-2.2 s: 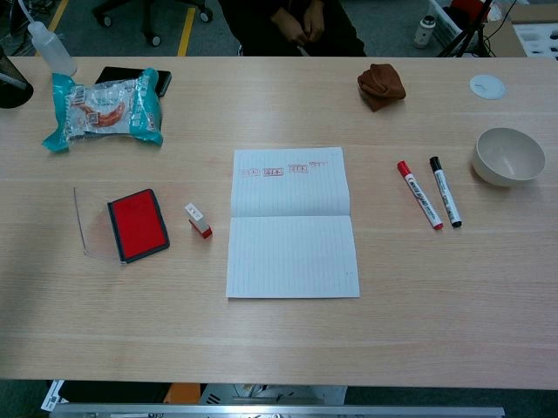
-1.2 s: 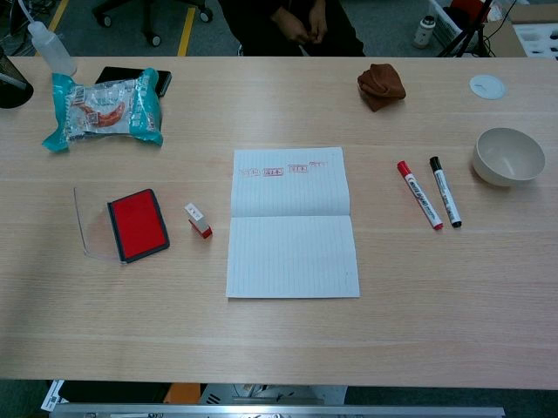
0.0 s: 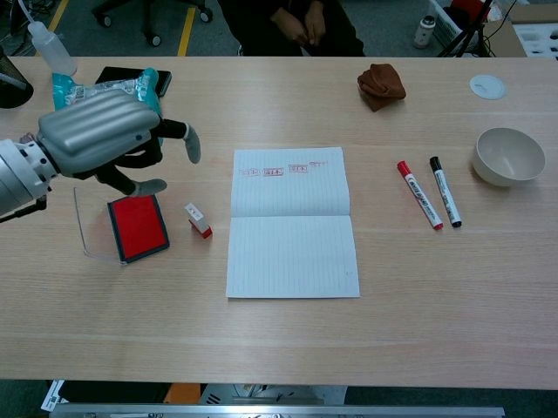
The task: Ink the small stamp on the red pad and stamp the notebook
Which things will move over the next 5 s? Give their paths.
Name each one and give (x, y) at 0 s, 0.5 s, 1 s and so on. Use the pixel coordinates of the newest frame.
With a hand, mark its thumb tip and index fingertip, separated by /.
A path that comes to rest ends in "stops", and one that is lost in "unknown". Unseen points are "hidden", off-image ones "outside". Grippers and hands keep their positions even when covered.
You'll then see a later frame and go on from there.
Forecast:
silver five-fingered robot hand: (165, 185)/(195, 161) (173, 207)/(199, 192) (180, 221)/(203, 206) (185, 224)/(207, 210) (187, 225)/(209, 211) (189, 225)/(210, 213) (189, 225)/(208, 214) (189, 225)/(206, 215) (188, 225)/(201, 216) (189, 226)/(199, 218) (185, 220)/(194, 214)

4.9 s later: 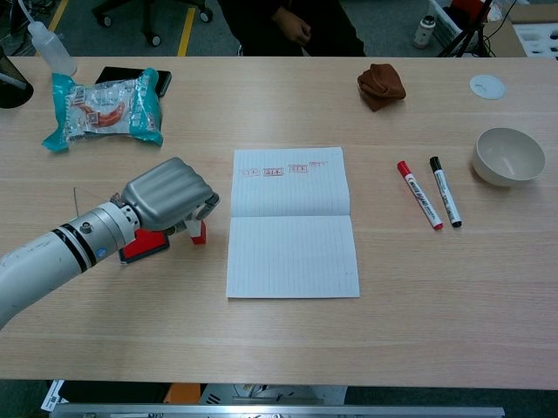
small red and white stamp: (195, 226) (181, 206) (148, 202) (144, 206) (136, 203) (136, 207) (138, 208) (139, 204) (160, 193) (212, 209) (240, 227)
silver five-fingered robot hand: (188, 224)/(197, 218) (172, 203)/(181, 197) (139, 202)/(149, 195) (135, 205)/(145, 198) (127, 201)/(137, 195) (128, 205)/(137, 200) (130, 206)/(139, 202) (130, 201)/(140, 196) (150, 190)/(161, 186) (204, 207)/(216, 203) (234, 226)/(246, 222)
human hand on the right: outside outside outside outside outside outside outside outside outside (337, 23)/(333, 31) (317, 32)/(318, 41)

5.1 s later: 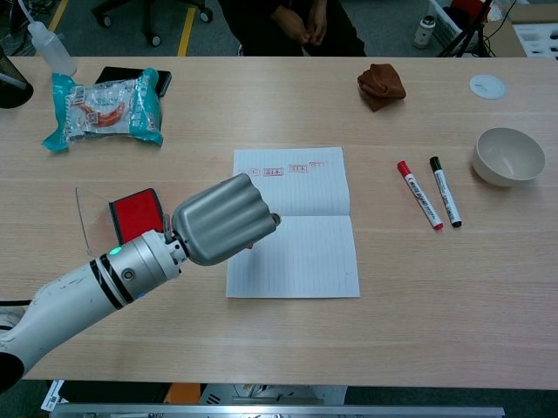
small red and white stamp: (248, 232) (256, 232) (255, 234) (255, 236) (258, 235) (257, 231) (239, 219) (209, 213) (201, 217) stops
silver five-fingered robot hand: (242, 231)/(254, 227) (250, 231)/(263, 228) (250, 234)/(262, 231) (250, 236)/(262, 234) (252, 236)/(265, 233) (251, 231)/(264, 228) (233, 219)/(246, 216) (203, 212)/(215, 208) (193, 217)/(206, 213) (191, 217)/(214, 215) (184, 213)/(214, 209)

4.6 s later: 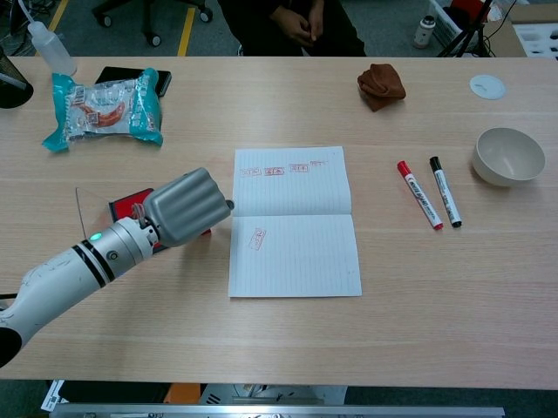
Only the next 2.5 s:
silver five-fingered robot hand: (190, 217)/(215, 215) (183, 212)/(214, 207) (156, 184)/(189, 175) (109, 158)/(128, 133) outside outside

